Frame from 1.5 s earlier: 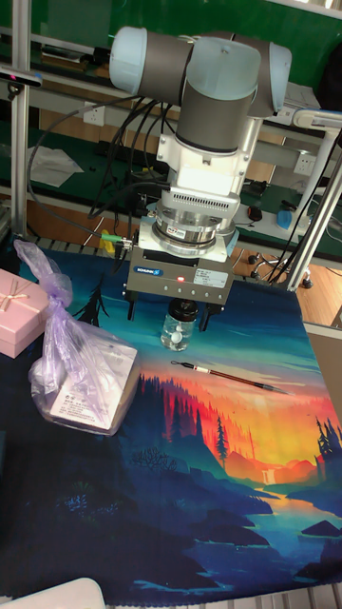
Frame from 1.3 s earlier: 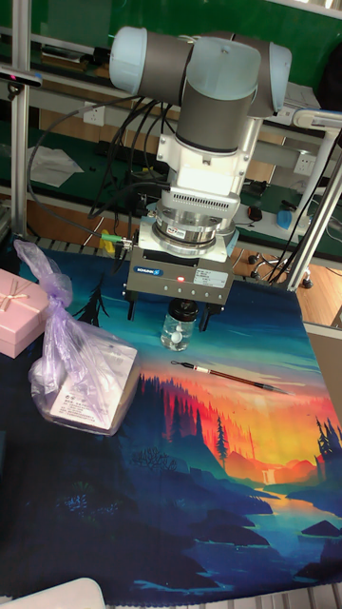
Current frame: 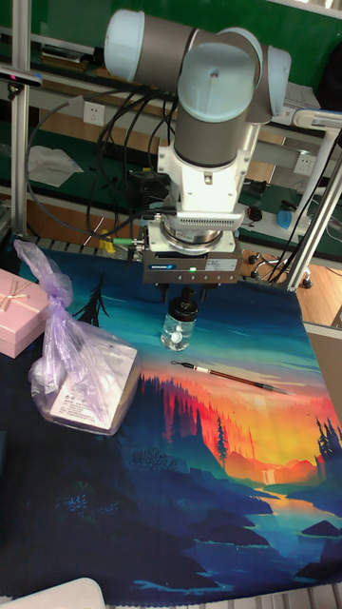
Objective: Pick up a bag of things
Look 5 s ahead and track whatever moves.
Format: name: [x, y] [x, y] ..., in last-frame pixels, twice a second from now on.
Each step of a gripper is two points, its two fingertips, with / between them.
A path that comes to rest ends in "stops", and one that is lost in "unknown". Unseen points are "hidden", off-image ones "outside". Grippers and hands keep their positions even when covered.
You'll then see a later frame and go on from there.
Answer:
two-finger robot gripper: [163, 303]/[203, 302] [155, 303]/[180, 302] [147, 302]/[156, 302] [127, 306]/[133, 305] [122, 324]/[128, 323] [108, 319]/[114, 318] [92, 311]/[98, 308] [81, 312]/[84, 307] [84, 313]/[87, 309] [87, 315]/[90, 310] [86, 317]/[91, 308]

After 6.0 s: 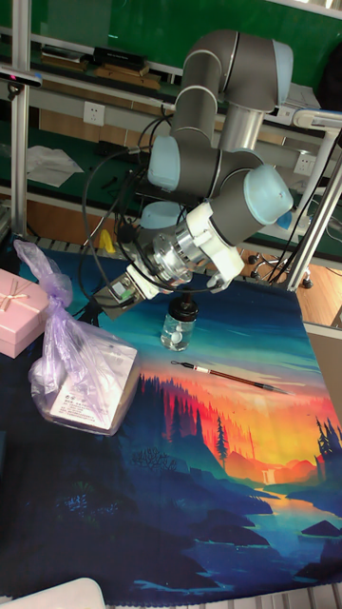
purple plastic bag of items: [79, 364] [79, 364] [79, 364] [79, 364] [78, 364] [77, 364] [78, 364] [80, 364] [82, 363] [78, 356] [64, 331]
two-finger robot gripper: [83, 321]/[94, 303] [71, 325]/[83, 304] [60, 329]/[72, 306] [48, 333]/[62, 307] [41, 331]/[56, 306] [33, 329]/[51, 306] [35, 325]/[50, 306] [47, 316]/[55, 307] [53, 309]/[56, 305] [49, 300]/[53, 297] [43, 277]/[46, 273]

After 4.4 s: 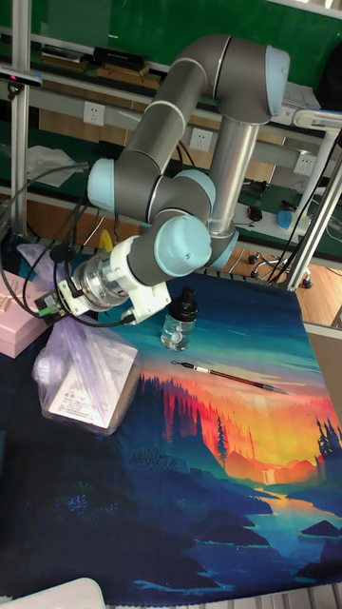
purple plastic bag of items: [81, 361] [67, 336] [53, 311] [49, 285] [50, 266] [45, 259] [52, 270] [57, 278] [58, 277] stops
two-finger robot gripper: [51, 305]/[54, 301] [44, 281]/[48, 278] [37, 258]/[42, 254] [38, 227]/[42, 224] [40, 202]/[44, 199] [39, 193]/[43, 189] [46, 203]/[50, 200] [51, 211]/[55, 208] stops

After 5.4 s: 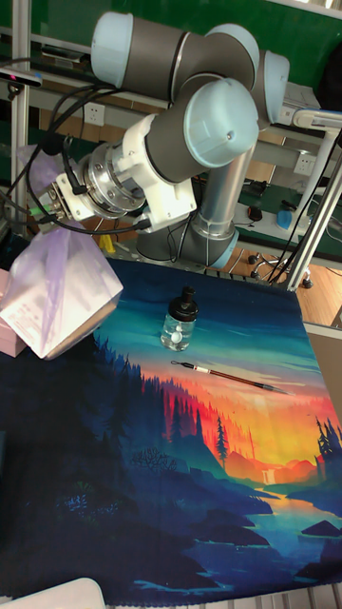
purple plastic bag of items: [59, 277] [53, 275] [47, 273] [41, 272] [37, 273] [33, 274] [26, 271] [59, 276] [102, 283] [145, 290] [163, 306]
two-finger robot gripper: [50, 212]/[55, 209] [43, 210]/[47, 207] [35, 209]/[40, 206] [28, 208]/[32, 204] [24, 208]/[28, 204] [18, 208]/[22, 204] [9, 202]/[14, 199] [46, 208]/[50, 205] [95, 217]/[99, 213] [144, 226]/[147, 222] [162, 245]/[165, 241]

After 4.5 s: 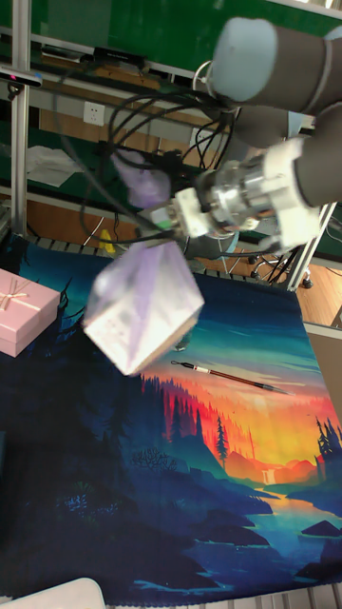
purple plastic bag of items: [145, 290] [163, 306] [181, 321] [192, 331] [194, 332] [198, 328] [202, 327] [208, 330] [213, 332] [215, 335] [217, 339]
two-finger robot gripper: [144, 226]/[147, 222] [162, 245]/[165, 241] [180, 265]/[183, 260] [193, 278]/[196, 274] [198, 281]/[201, 276] [204, 276]/[207, 272] [208, 274]/[211, 271] [213, 275]/[216, 272] [218, 276]/[222, 273] [222, 278]/[226, 275] [228, 281]/[232, 278]

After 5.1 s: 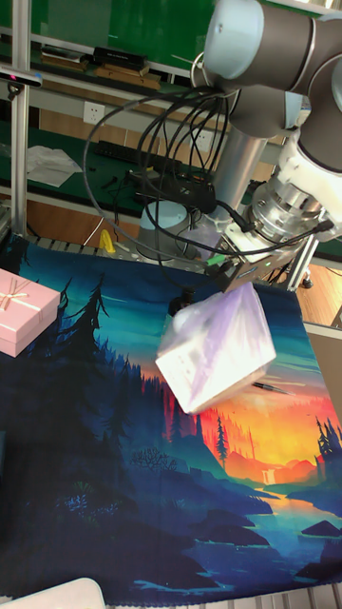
purple plastic bag of items: [217, 340] [210, 338] [203, 336] [206, 340] [201, 351] [196, 361] [189, 366] [181, 368] [175, 370] [171, 371] [167, 373]
two-finger robot gripper: [229, 281]/[234, 278] [223, 280]/[229, 277] [218, 279]/[224, 276] [217, 280]/[223, 277] [215, 288]/[222, 286] [213, 296]/[221, 295] [206, 299]/[213, 300] [194, 300]/[201, 300] [188, 302]/[195, 302] [183, 305]/[191, 305] [179, 307]/[186, 308]

